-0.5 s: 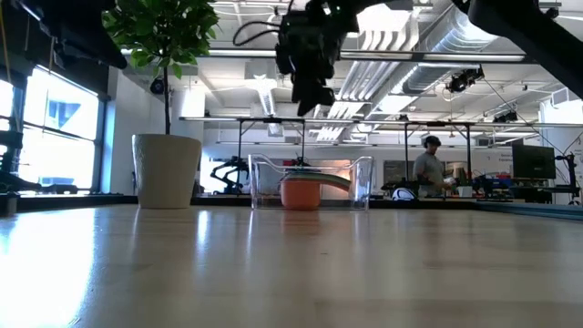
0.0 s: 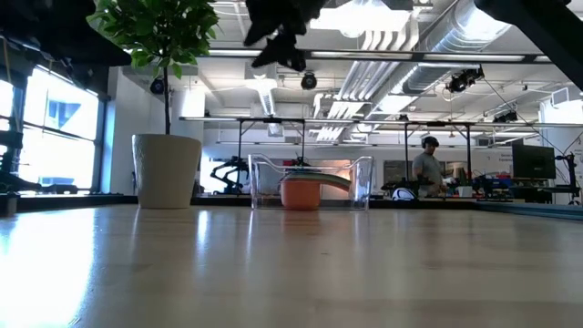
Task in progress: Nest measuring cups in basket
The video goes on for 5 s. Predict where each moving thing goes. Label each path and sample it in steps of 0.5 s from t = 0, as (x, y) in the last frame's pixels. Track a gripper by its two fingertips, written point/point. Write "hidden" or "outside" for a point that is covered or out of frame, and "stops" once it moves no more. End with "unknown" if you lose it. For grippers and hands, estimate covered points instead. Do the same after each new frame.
robot's left gripper: (131, 62)/(131, 61) (124, 81)/(124, 80) (123, 88)/(123, 88) (130, 92)/(129, 92) (138, 96)/(138, 96) stops
robot's right gripper: (248, 51)/(255, 70) outside outside outside outside/(451, 9) (472, 36)/(467, 53) (467, 71)/(460, 88) (469, 87)/(460, 106) stops

